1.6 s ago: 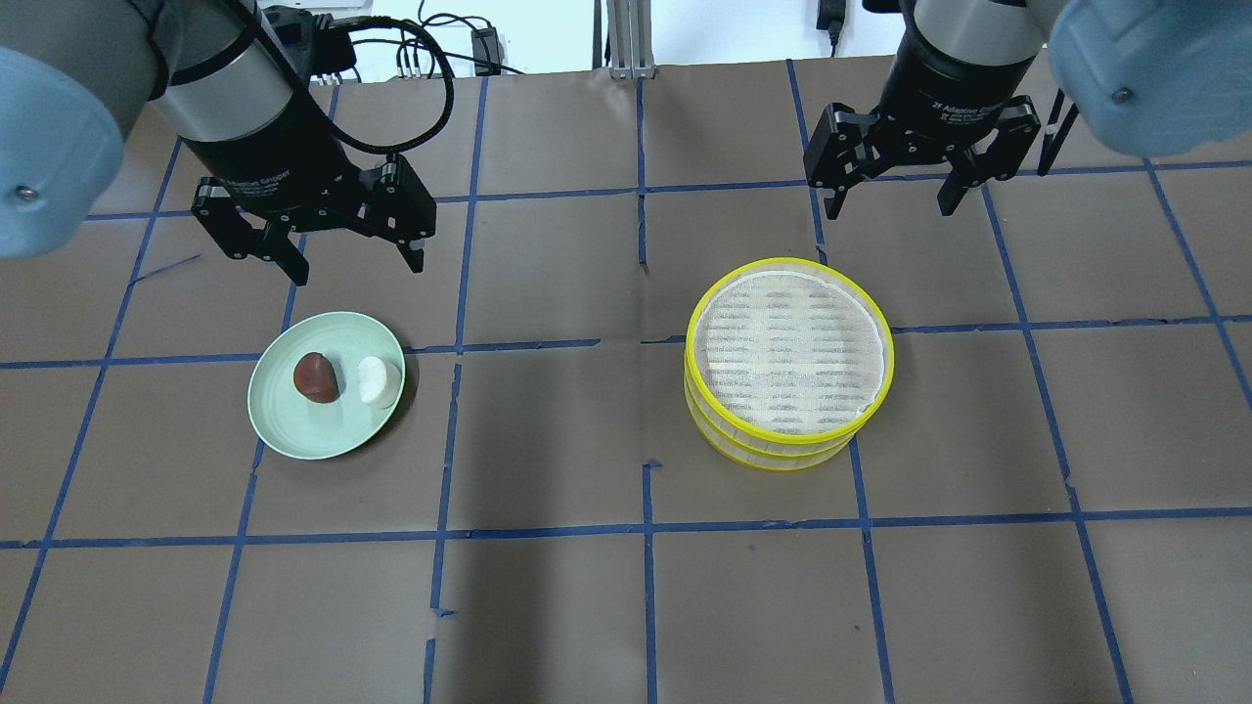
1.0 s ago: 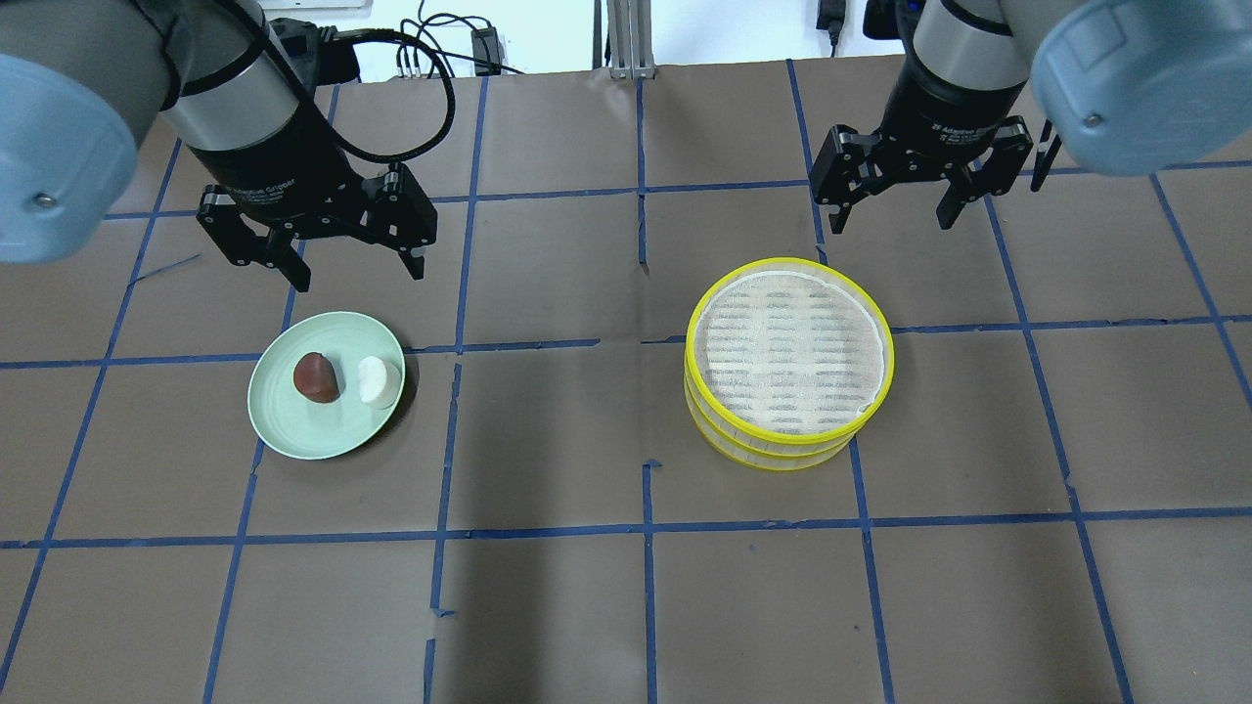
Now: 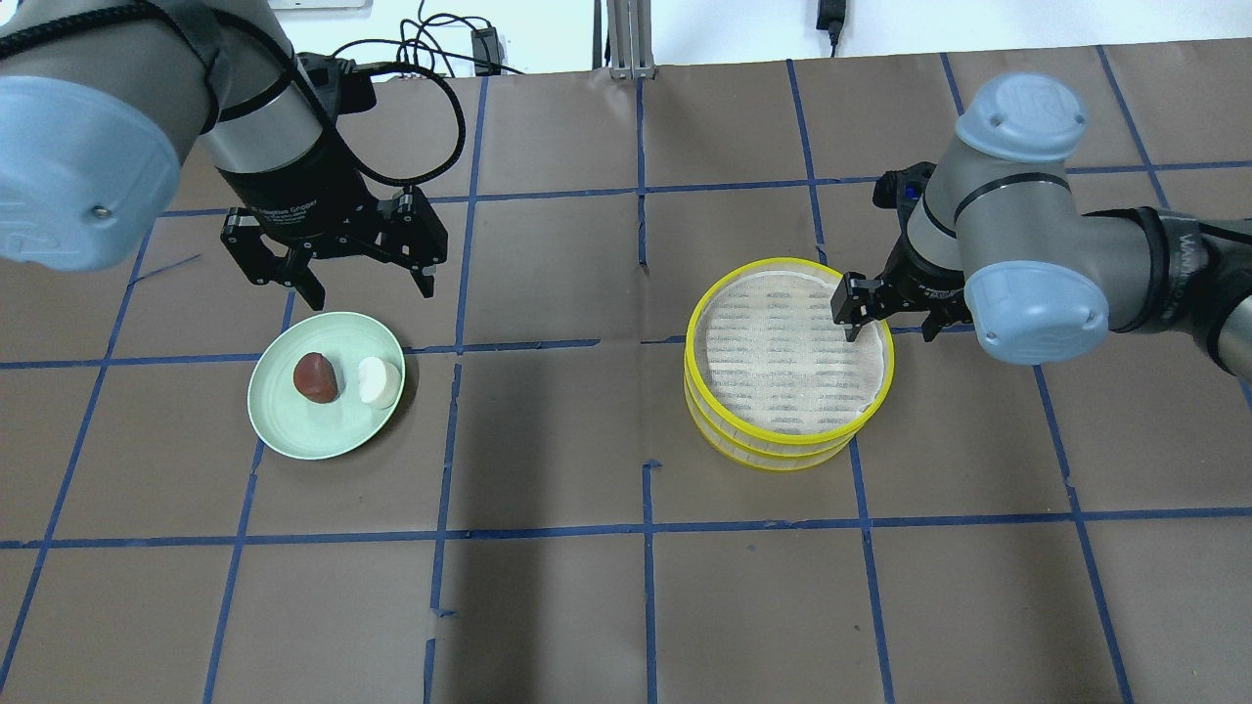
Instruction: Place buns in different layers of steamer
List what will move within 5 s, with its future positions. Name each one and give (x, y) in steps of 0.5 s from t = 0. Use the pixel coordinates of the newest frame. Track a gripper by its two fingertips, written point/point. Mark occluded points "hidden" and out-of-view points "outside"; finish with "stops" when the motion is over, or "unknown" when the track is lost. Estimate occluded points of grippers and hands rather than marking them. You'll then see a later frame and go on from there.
yellow-rimmed steamer layer: (788, 354) (791, 340) (794, 325) (812, 305) (897, 287) (996, 301) (1045, 318) stops
white bun: (374, 379) (374, 379) (374, 379) (374, 379) (374, 379) (374, 379) (374, 381) (376, 385) (370, 382) (407, 347) (553, 323)
robot's left gripper: (327, 303)/(427, 291) (327, 303)/(426, 291) (327, 304)/(426, 291) (315, 294)/(411, 280) (286, 316)/(364, 299) (325, 351)/(393, 334) (340, 380)/(404, 363) (350, 391)/(405, 377) (370, 384)/(379, 382) (366, 348)/(371, 347) (551, 311)/(557, 309)
robot's right gripper: (853, 330)/(928, 330) (869, 342)/(907, 342) (884, 332)/(892, 332) (905, 294)/(913, 294) (1003, 268)/(1011, 267) (1109, 279)/(1117, 278) (1140, 300)/(1147, 299) (1139, 303)/(1146, 302) (1140, 302)/(1148, 302) (1149, 299)/(1157, 298) (1150, 298)/(1158, 297)

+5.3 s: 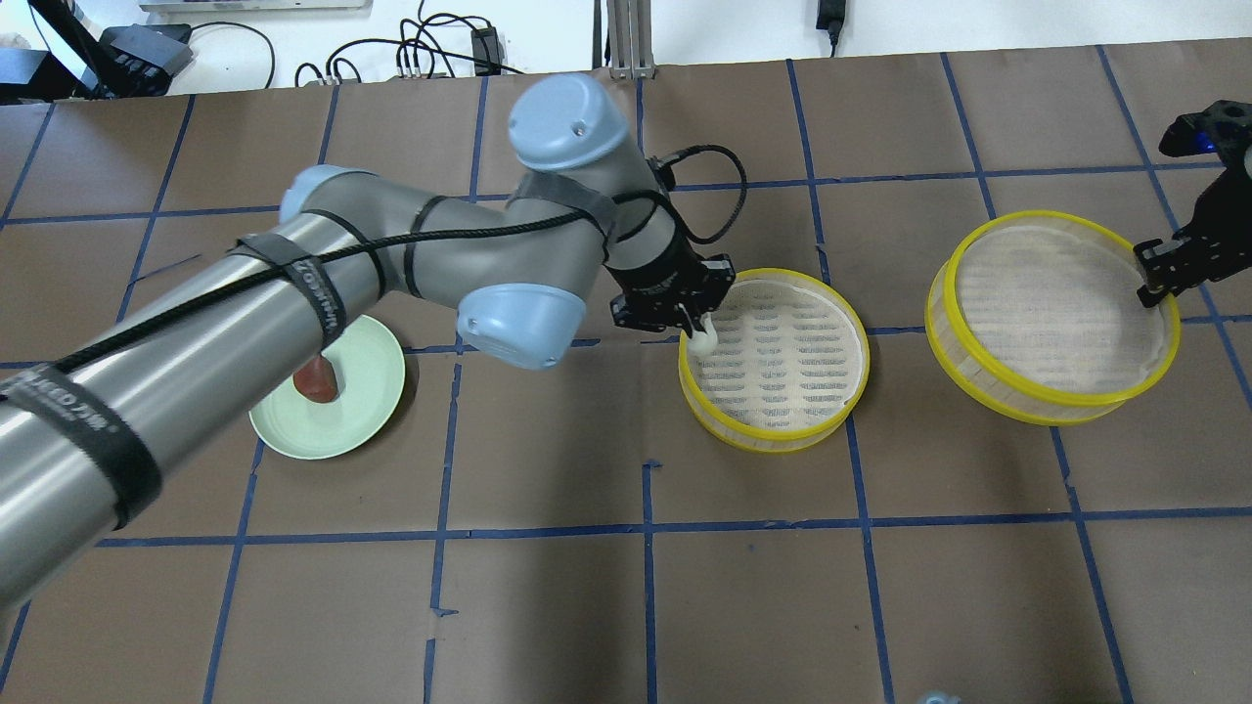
yellow-rimmed steamer layer: (1052, 317) (1052, 317) (1051, 322) (1051, 322) (1047, 314) (989, 307) (857, 299) (779, 307) (780, 318) (780, 330) (788, 338)
white bun: (702, 336) (759, 347) (781, 369) (757, 402) (757, 399) (757, 399) (757, 399) hidden hidden hidden hidden
robot's left gripper: (695, 331)/(700, 329) (756, 349)/(764, 346) (740, 348)/(791, 328) (738, 337)/(795, 314) (668, 284)/(735, 252) (450, 276)/(524, 255) (331, 314)/(403, 299) (314, 328)/(384, 315) stops
robot's right gripper: (1150, 298)/(1158, 297) (1150, 299)/(1157, 298) (1148, 298)/(1159, 297) (1150, 297)/(1160, 296) (1153, 296)/(1161, 295) (1098, 288)/(1106, 287) (951, 289)/(959, 289) (874, 307)/(881, 308) (871, 318)/(878, 318) (876, 326)/(884, 326) (884, 333)/(892, 333)

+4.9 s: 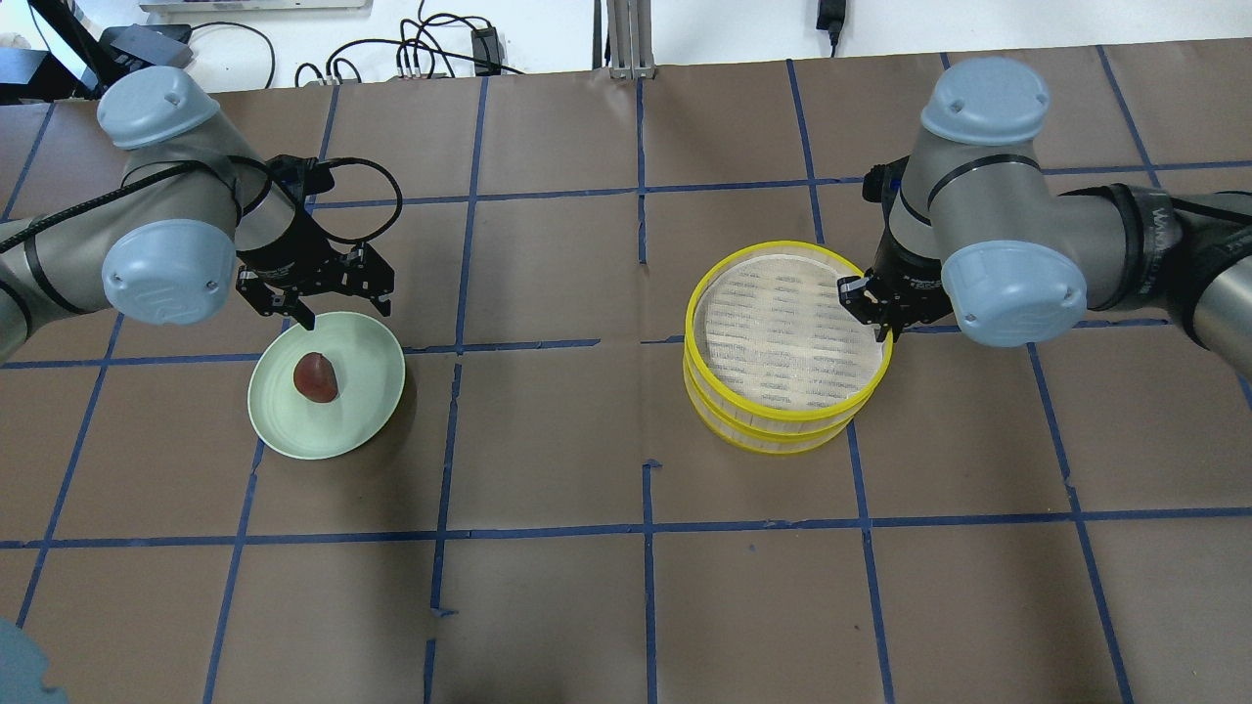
brown bun: (315, 377) (315, 377) (315, 377) (315, 377) (315, 377) (314, 376) (313, 374) (375, 347) (521, 286) (685, 272) (755, 308)
robot's left gripper: (316, 325)/(385, 311) (316, 323)/(385, 310) (313, 323)/(383, 311) (297, 339)/(367, 331) (270, 374)/(334, 368) (288, 392)/(349, 386) (298, 381)/(339, 377) (323, 348)/(331, 348) (473, 255)/(482, 253) (699, 265)/(706, 262) (760, 309)/(780, 296)
robot's right gripper: (884, 333)/(891, 333) (882, 330)/(892, 330) (860, 315)/(924, 314) (882, 240)/(966, 236) (882, 194)/(985, 193) (843, 207)/(947, 205) (853, 208)/(959, 207) (856, 209)/(962, 208) (882, 206)/(988, 205) (902, 205)/(1009, 205) (898, 205)/(1005, 206)

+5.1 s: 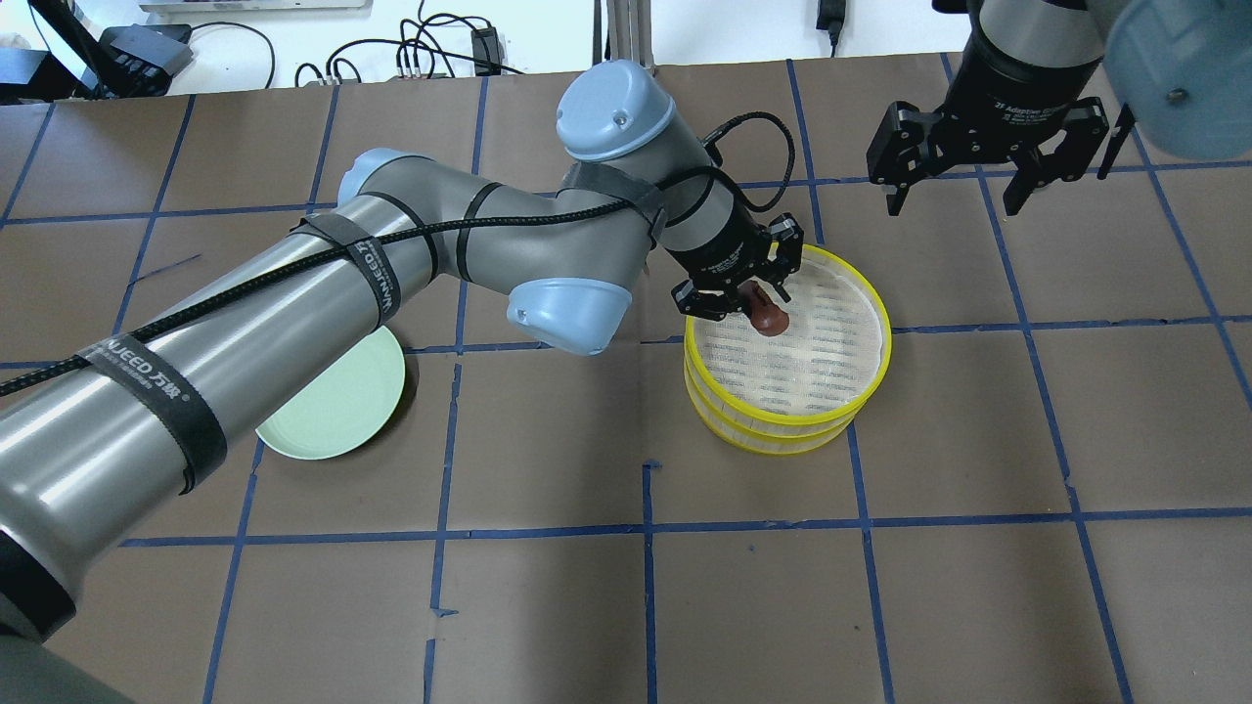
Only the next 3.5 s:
brown bun: (765, 313) (735, 332) (724, 340) stops
robot's left gripper: (757, 312)/(781, 296) (728, 326)/(795, 283) (712, 321)/(781, 277) (557, 282)/(633, 249) (293, 266)/(391, 252) (253, 279)/(358, 266) (312, 307)/(411, 295) (327, 271)/(424, 259)
robot's right gripper: (898, 205)/(1005, 206) (896, 205)/(1003, 206) (894, 204)/(1001, 205) (894, 205)/(1001, 206) (892, 205)/(999, 205) (882, 202)/(987, 205) (870, 202)/(975, 206) (865, 218)/(970, 221)

